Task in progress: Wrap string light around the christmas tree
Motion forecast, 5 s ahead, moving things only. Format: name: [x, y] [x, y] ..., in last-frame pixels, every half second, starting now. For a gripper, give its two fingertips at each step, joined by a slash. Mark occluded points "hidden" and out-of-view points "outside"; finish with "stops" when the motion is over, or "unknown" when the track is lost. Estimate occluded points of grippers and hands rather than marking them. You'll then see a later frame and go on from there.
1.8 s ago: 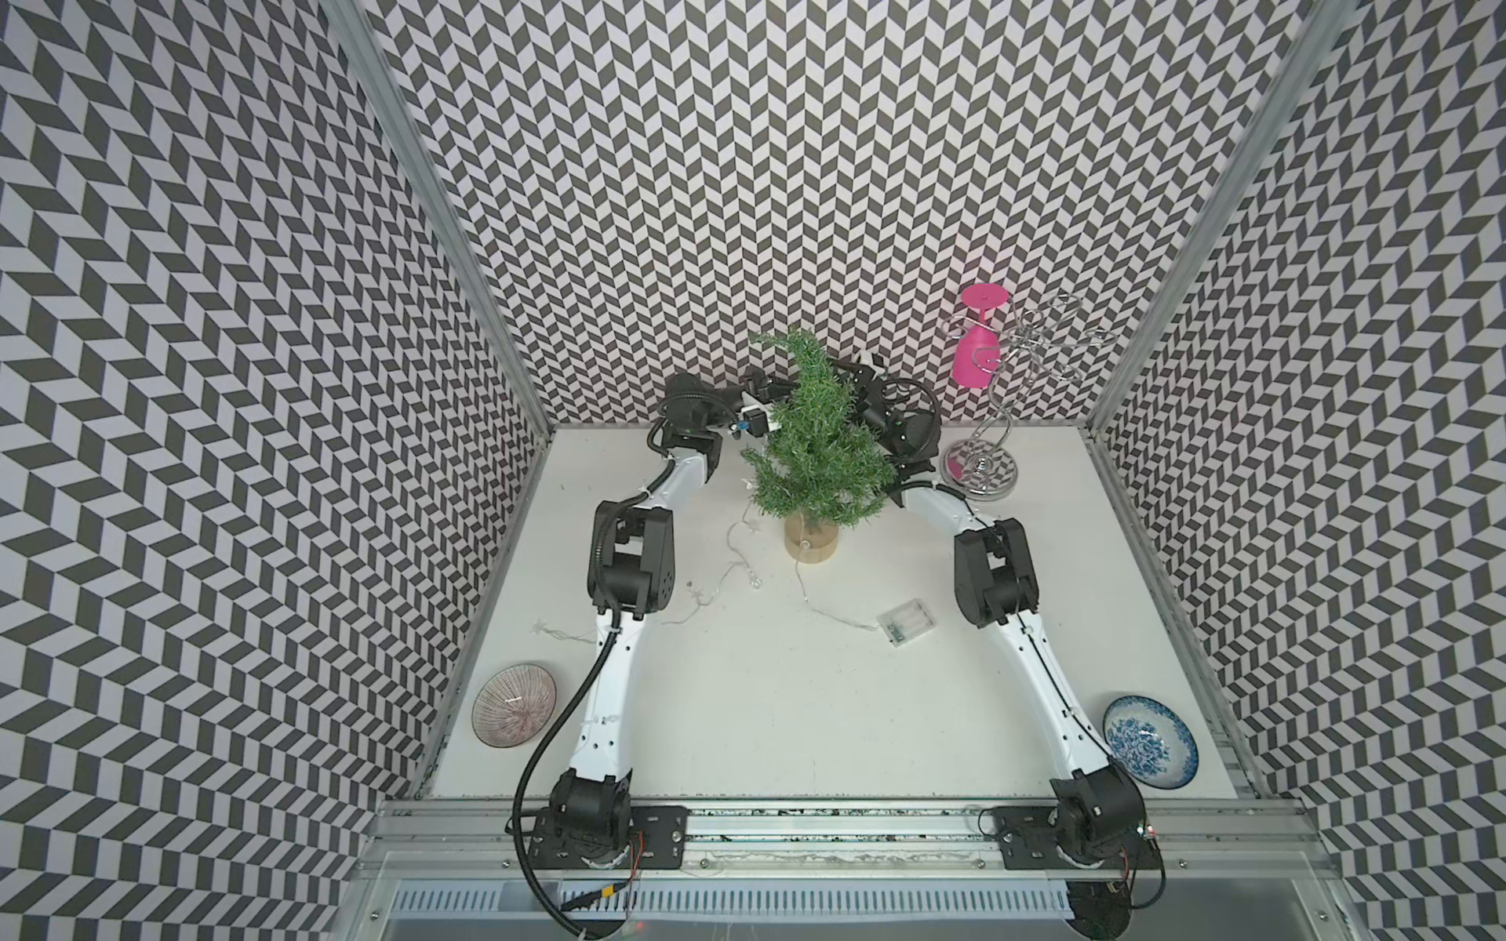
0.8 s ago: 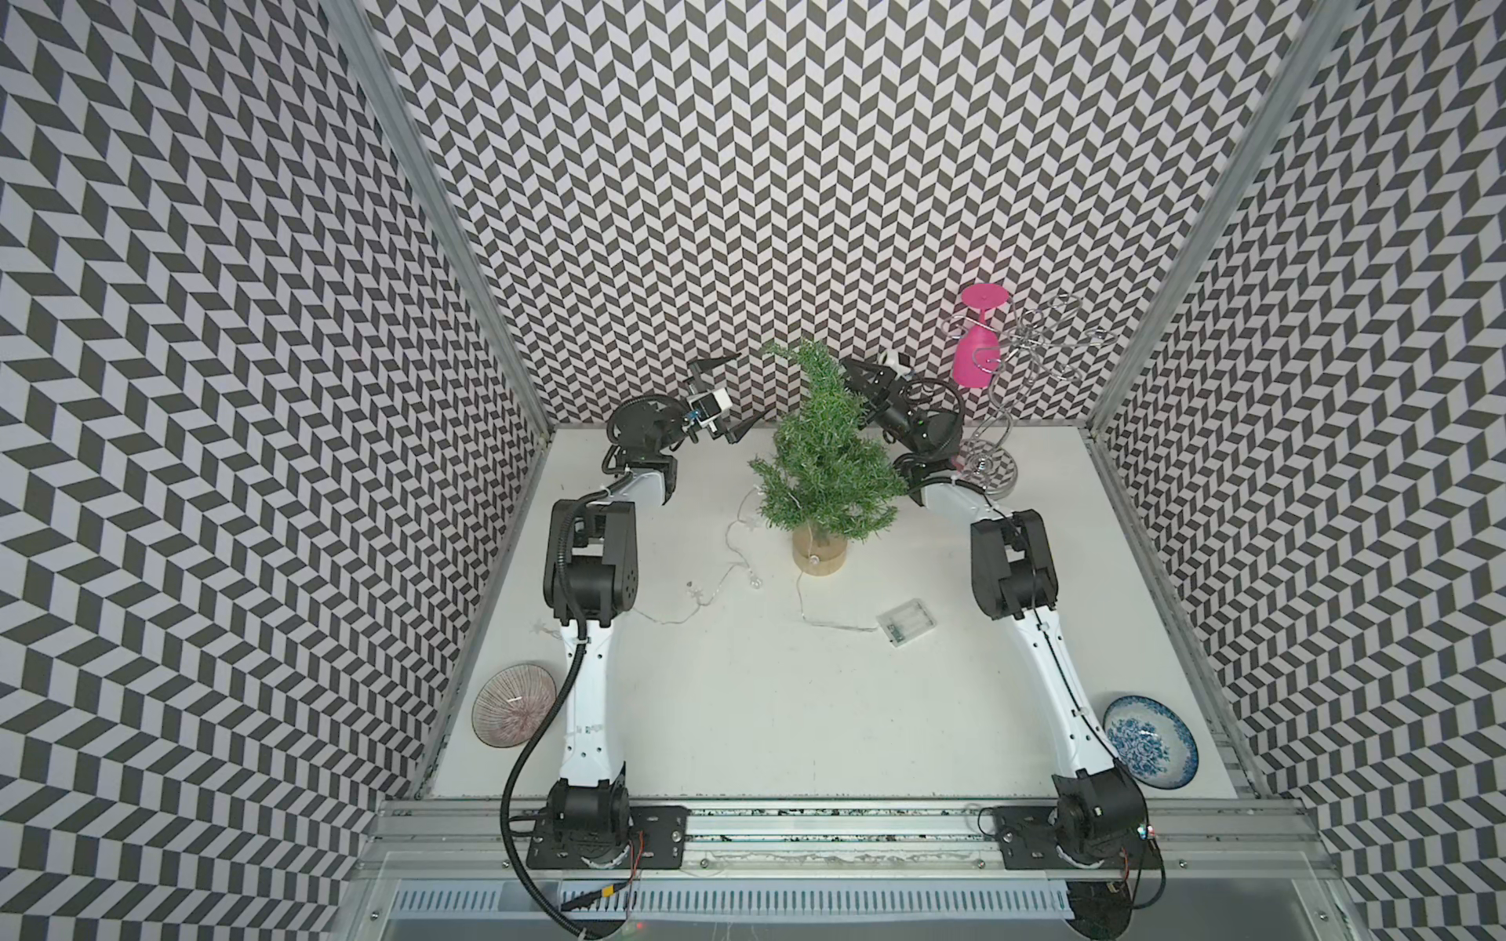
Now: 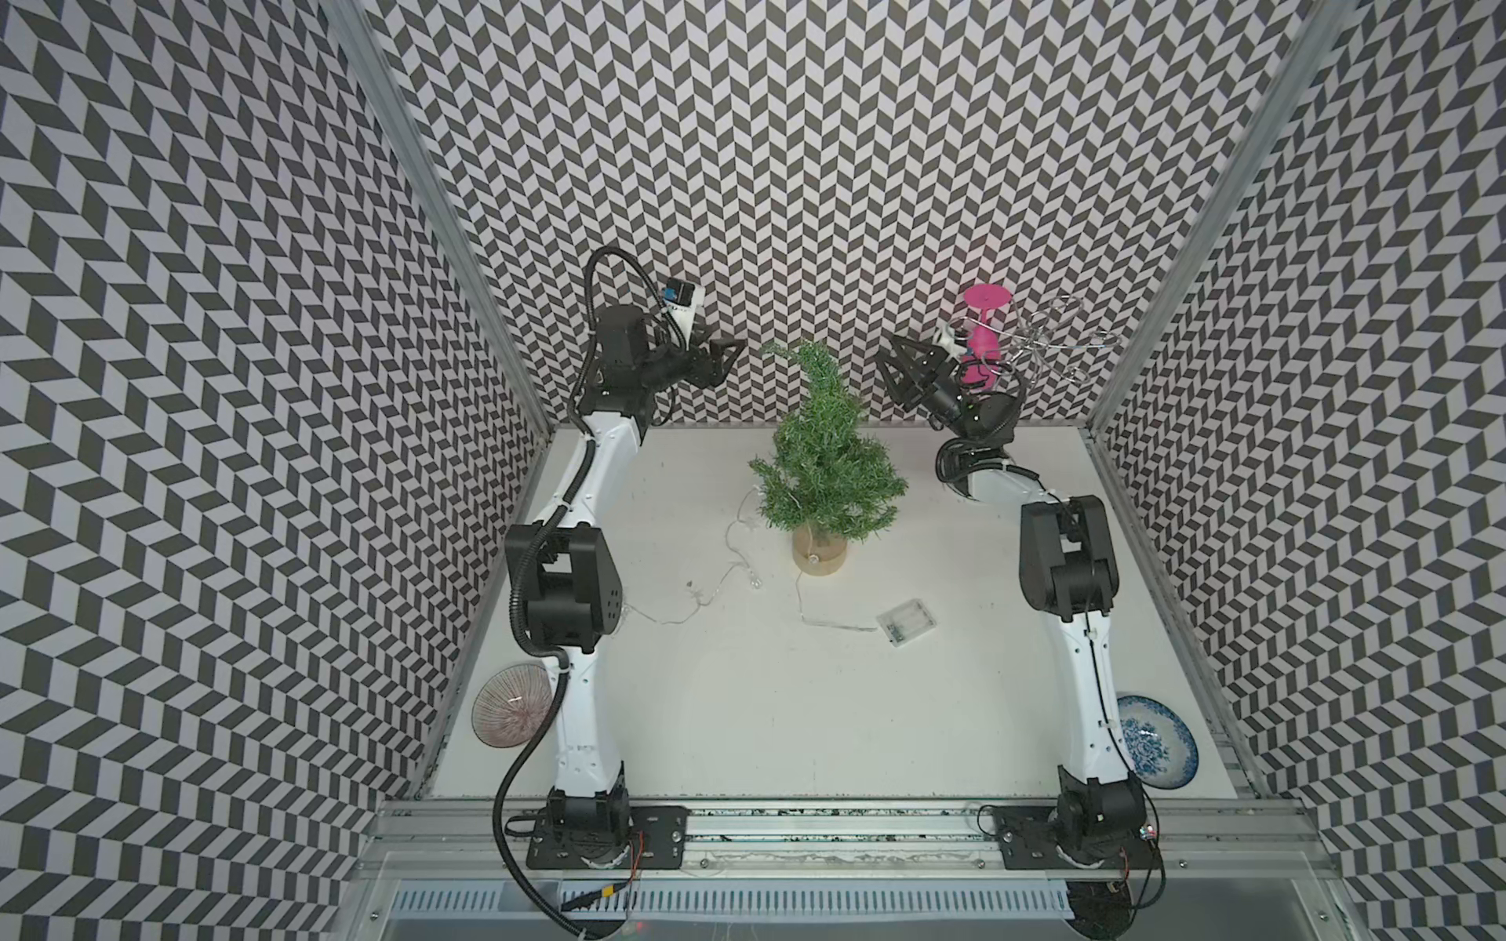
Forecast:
clear wire string light: [741, 579] [741, 579] [741, 579] [741, 579] [740, 561] [735, 516] [731, 472] [727, 453] stops
robot's left gripper: [710, 330]/[740, 343] [674, 484]/[707, 477] [658, 509]/[701, 505] [682, 542]/[726, 556] [715, 580]/[744, 597] [717, 577]/[718, 578] [632, 331]/[634, 331] [636, 197]/[638, 197] [612, 196]/[613, 196] [640, 211]/[640, 211] [645, 208]/[646, 209]
robot's right gripper: [896, 335]/[880, 351] [888, 357]/[876, 374] [889, 385]/[876, 401] [898, 417]/[885, 432] [922, 414]/[907, 429] [938, 410]/[922, 426] [951, 445]/[935, 458] [949, 447]/[937, 456] [951, 389]/[948, 396] [848, 317]/[860, 298] [715, 352]/[726, 326]

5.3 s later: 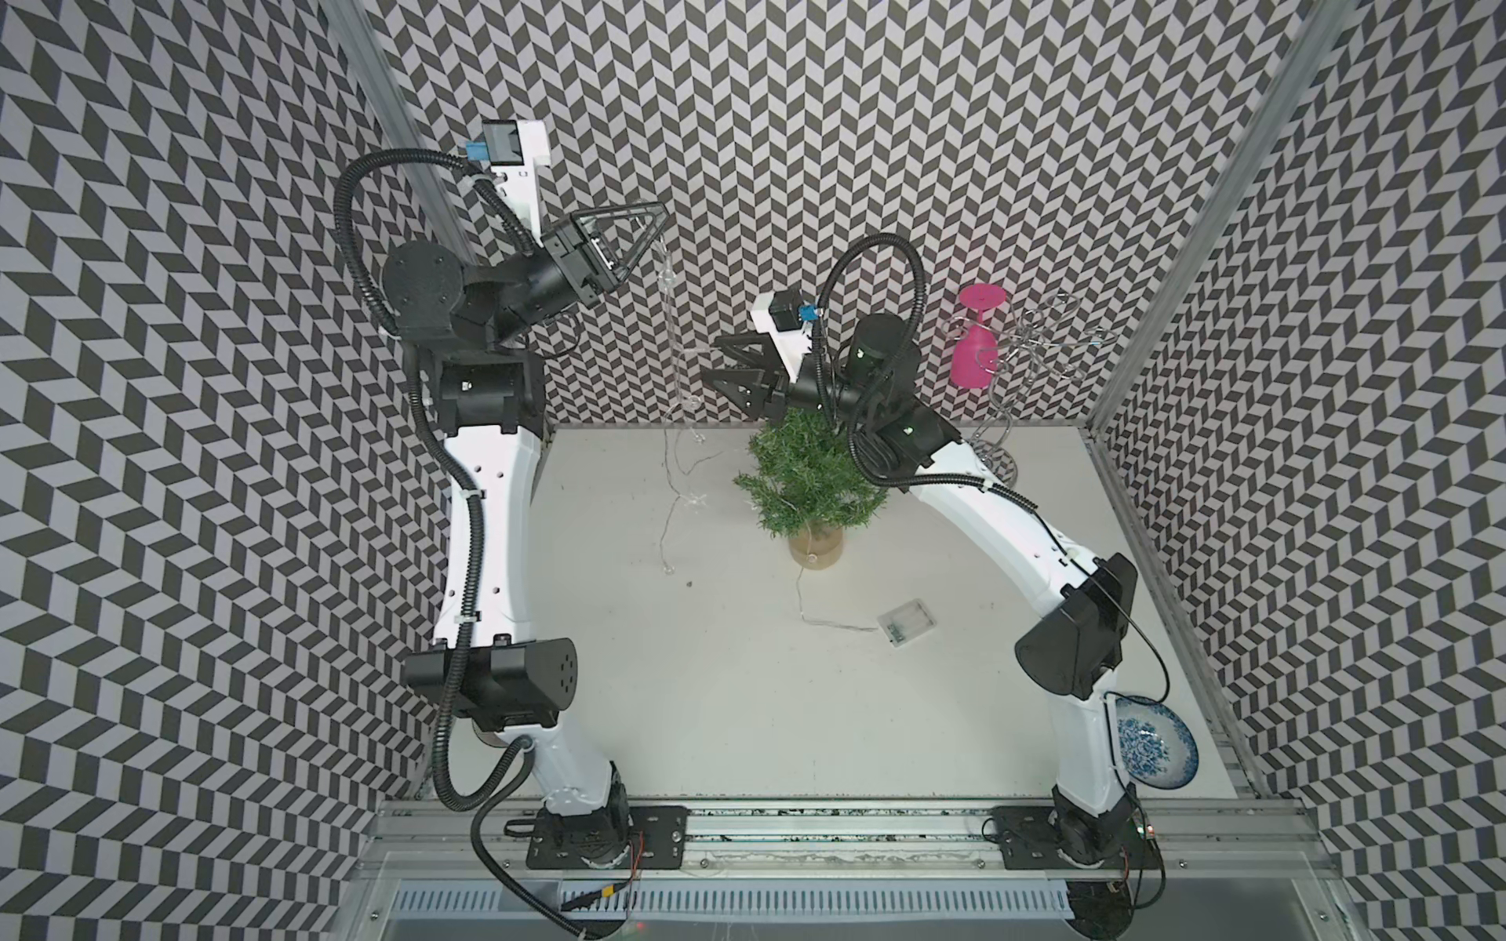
clear wire string light: [725, 461] [728, 460] [732, 459] [751, 461] [749, 458] [741, 455] [755, 454] [777, 453] [796, 449] [782, 456] [786, 456]
robot's left gripper: [664, 209]/[664, 209] [664, 186]/[664, 186] [673, 193]/[673, 193] [710, 215]/[710, 215] [702, 220]/[702, 221] [680, 214]/[681, 216] [690, 221]/[690, 220] [719, 231]/[719, 230] [742, 261]/[743, 259] [745, 311]/[752, 313] [733, 420]/[757, 443]
robot's right gripper: [704, 370]/[718, 341] [739, 329]/[764, 297] [732, 305]/[757, 270] [704, 337]/[726, 303] [703, 307]/[704, 305] [720, 256]/[722, 254] [737, 255]/[739, 253] [783, 227]/[785, 225] [819, 211]/[821, 210] [789, 222]/[791, 220] [789, 222]/[791, 220]

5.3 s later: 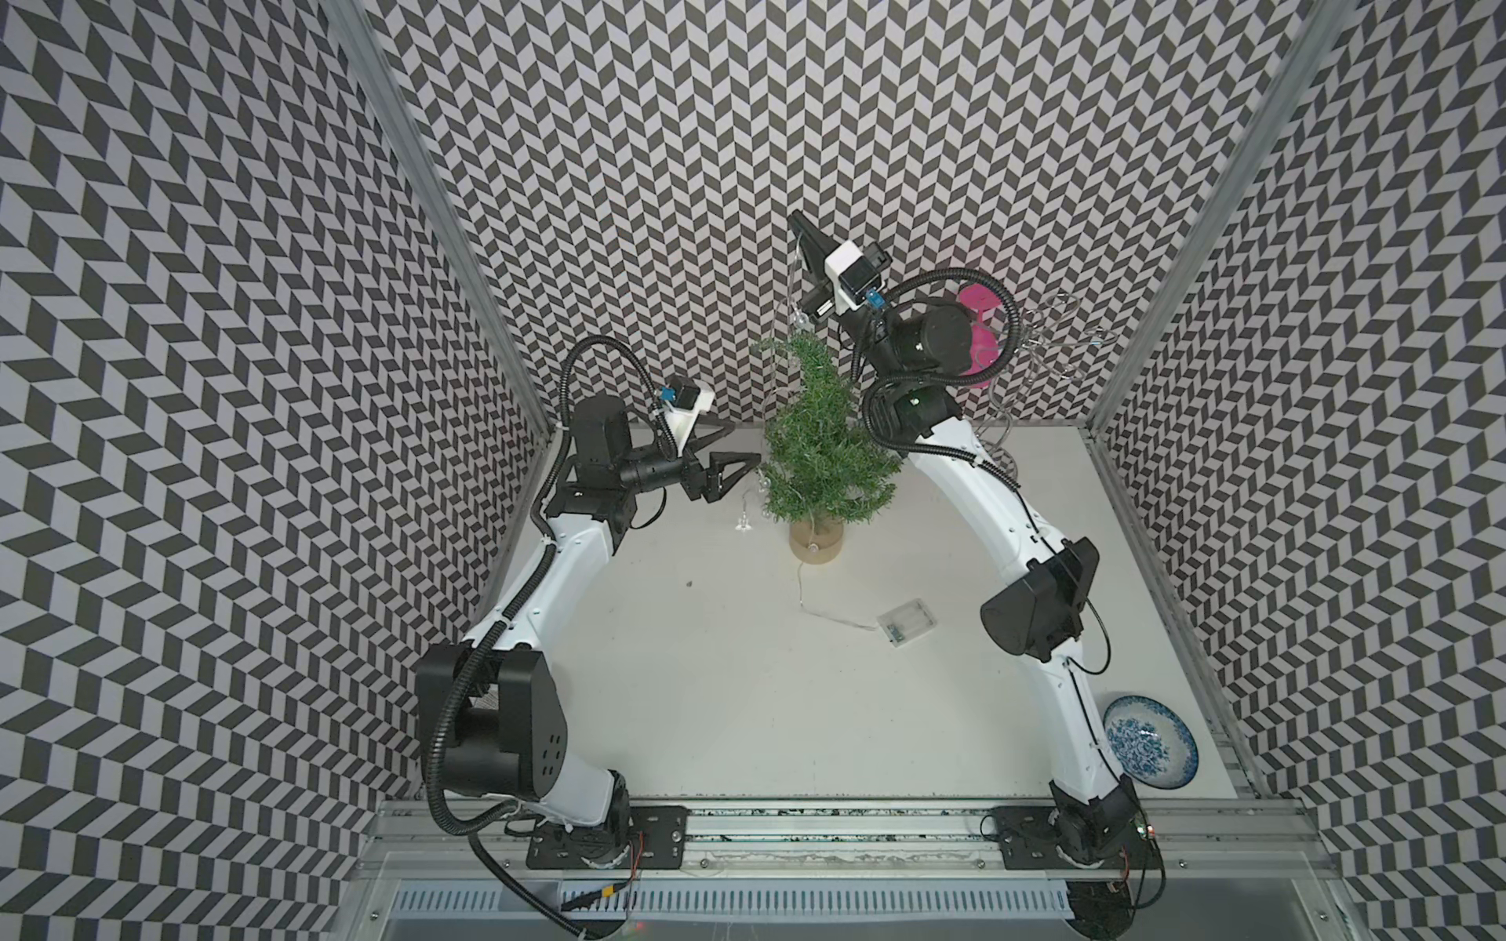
clear wire string light: [788, 456] [788, 456] [788, 440] [779, 412] [800, 414] [802, 421] [792, 427] [774, 433] [757, 439] stops
robot's left gripper: [736, 427]/[760, 457] [773, 431]/[779, 440] [736, 383]/[737, 384] [702, 268]/[704, 269] [736, 272]/[737, 273] [755, 279]/[756, 281] [734, 280]/[736, 282] [687, 272]/[689, 273] [640, 263]/[642, 264] [651, 247]/[652, 248] [638, 231]/[640, 232]
robot's right gripper: [796, 214]/[798, 212] [795, 215]/[797, 213] [827, 200]/[830, 199] [878, 191]/[881, 189] [905, 217]/[908, 216] [934, 262]/[936, 260] [907, 318]/[909, 317] [841, 348]/[843, 346] [781, 373]/[783, 371] [767, 398]/[796, 350] [795, 409]/[831, 349]

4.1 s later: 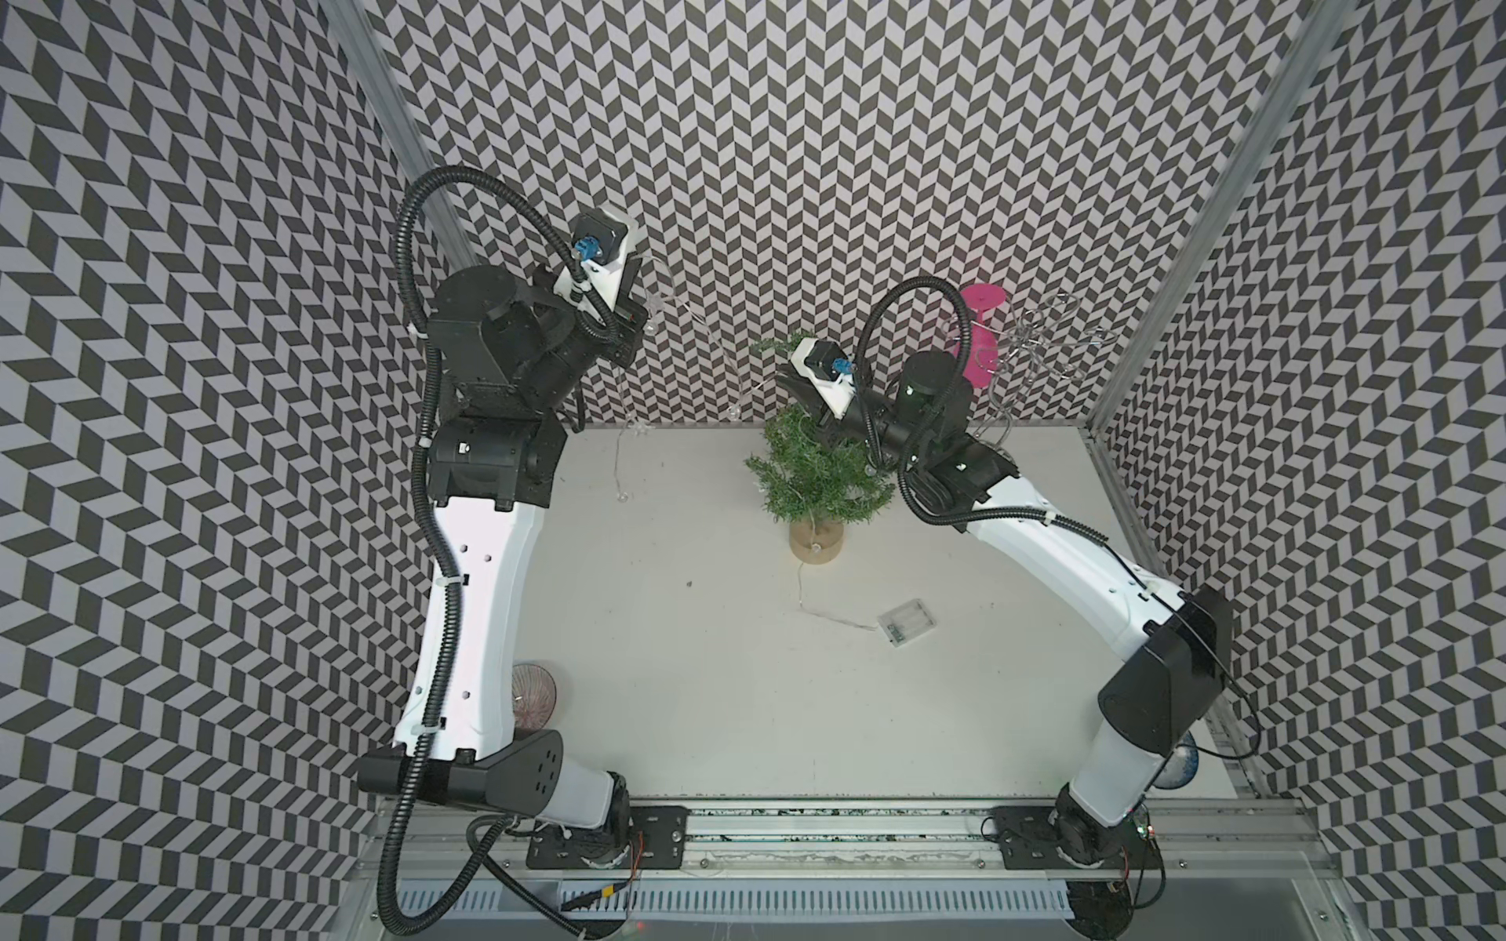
clear wire string light: [753, 440] [757, 442] [760, 444] [766, 444] [775, 443] [790, 447] [803, 453] stops
robot's left gripper: [639, 259]/[642, 260] [649, 249]/[650, 250] [638, 229]/[639, 230] [659, 225]/[661, 226] [695, 222]/[696, 223] [760, 244]/[761, 245] [787, 262]/[789, 263] [806, 276]/[807, 278] stops
robot's right gripper: [775, 378]/[781, 369] [772, 400]/[803, 349] [802, 412]/[839, 352] [850, 362]/[898, 305] [860, 314]/[894, 277] [884, 287]/[916, 256] [850, 323]/[872, 302] [794, 363]/[813, 335] [793, 362]/[812, 332] [796, 357]/[807, 339] [814, 326]/[816, 324]

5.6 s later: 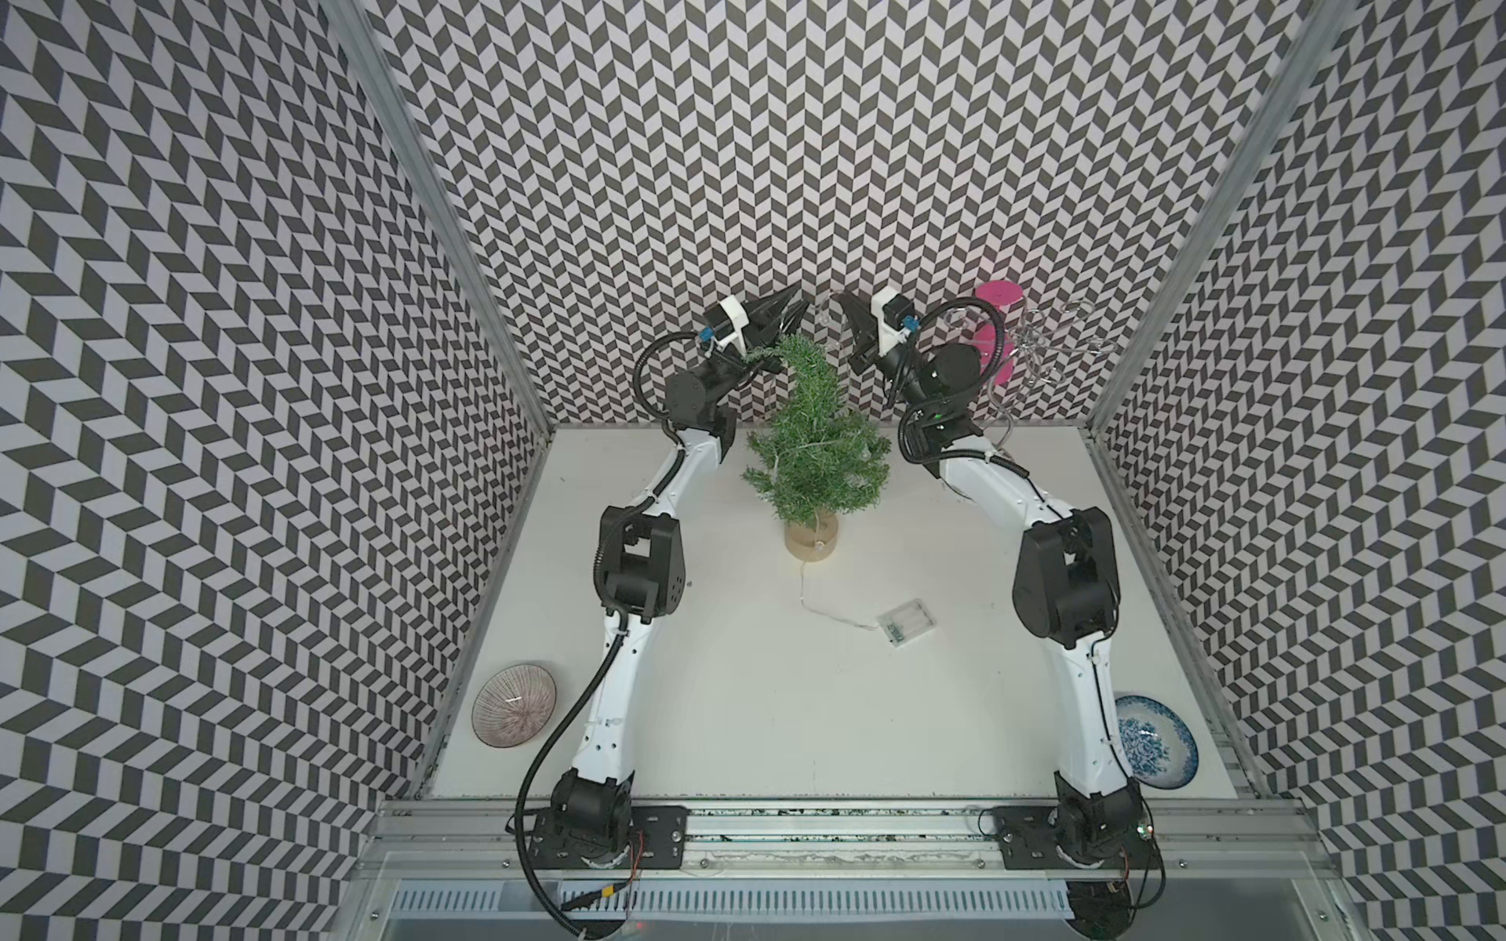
robot's left gripper: [792, 284]/[803, 297] [740, 279]/[760, 302] [690, 277]/[712, 296] [700, 282]/[719, 301] [769, 371]/[791, 402] [883, 438]/[913, 476] [895, 381]/[930, 403] [901, 385]/[933, 398] [920, 387]/[923, 388] [899, 404]/[900, 405] [831, 416]/[833, 417]
robot's right gripper: [844, 292]/[846, 291] [876, 237]/[878, 236] [887, 240]/[889, 239] [901, 244]/[903, 242] [899, 276]/[901, 275] [905, 280]/[907, 279] [897, 297]/[899, 296] [905, 290]/[907, 288] [905, 290]/[907, 289] [901, 319]/[934, 292] [910, 323]/[953, 292]

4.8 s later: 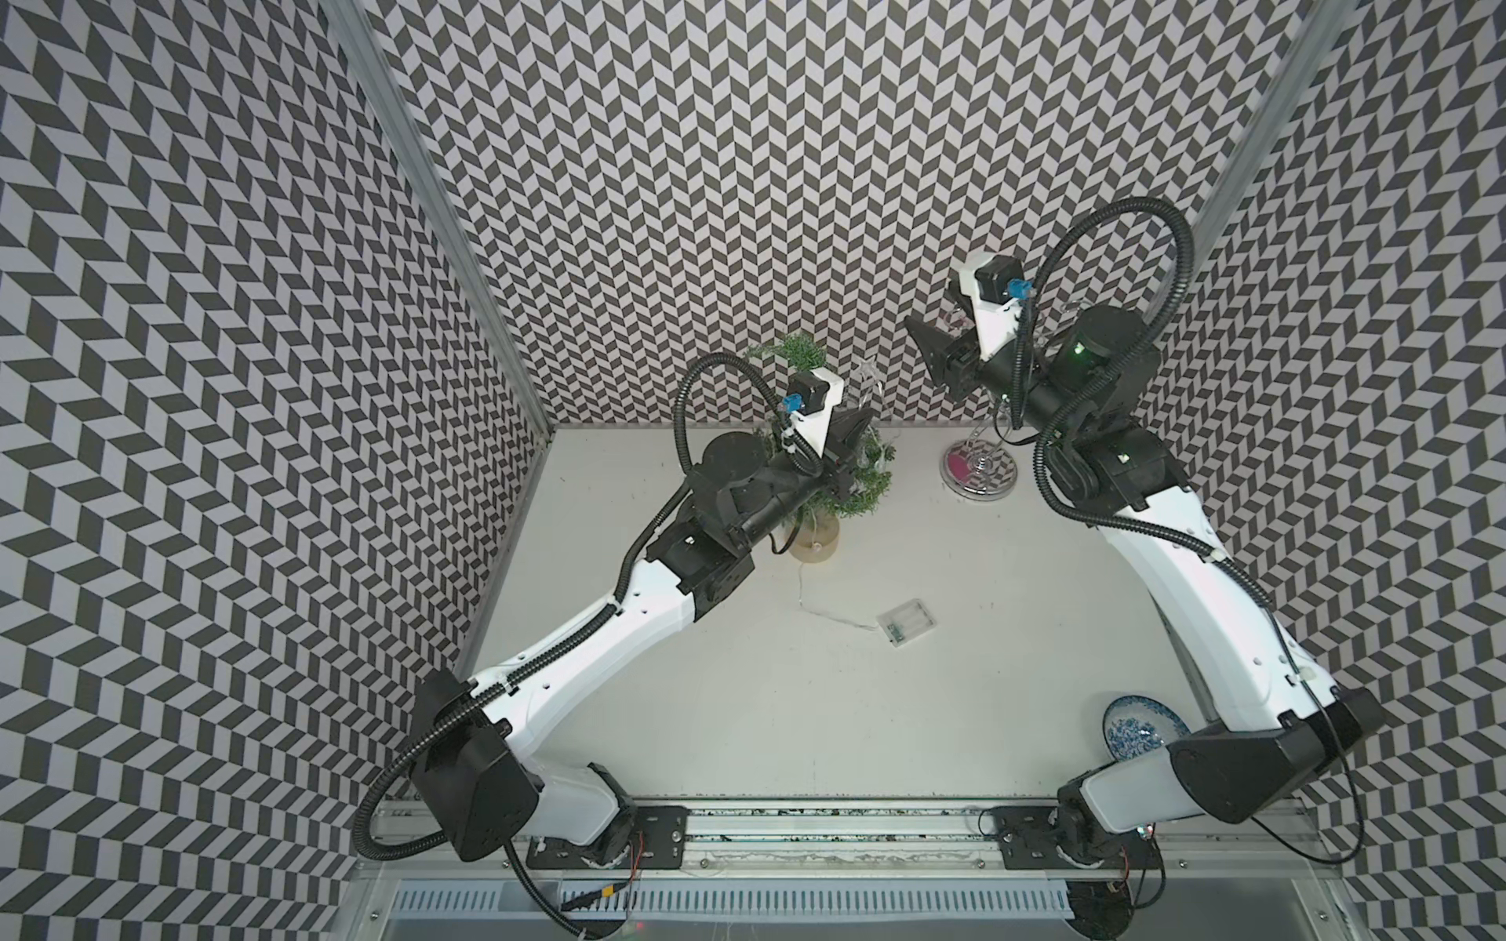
clear wire string light: [828, 463] [814, 459] [800, 452] [800, 454] [799, 451] [799, 451] [798, 442] [826, 449] [818, 451] stops
robot's left gripper: [866, 409]/[868, 410] [802, 387]/[804, 388] [744, 323]/[746, 325] [736, 338]/[738, 338] [712, 323]/[714, 324] [731, 323]/[732, 324] [745, 286]/[747, 287] [812, 291]/[813, 292] [780, 288]/[781, 289] [792, 297]/[793, 299] [792, 299]/[793, 301]
robot's right gripper: [907, 319]/[948, 288] [912, 331]/[955, 301] [911, 331]/[954, 299] [896, 336]/[937, 305] [893, 339]/[933, 307] [893, 340]/[933, 307] [893, 359]/[932, 327] [901, 365]/[942, 332] [857, 337]/[883, 311] [816, 308]/[827, 294] [809, 313]/[819, 301]

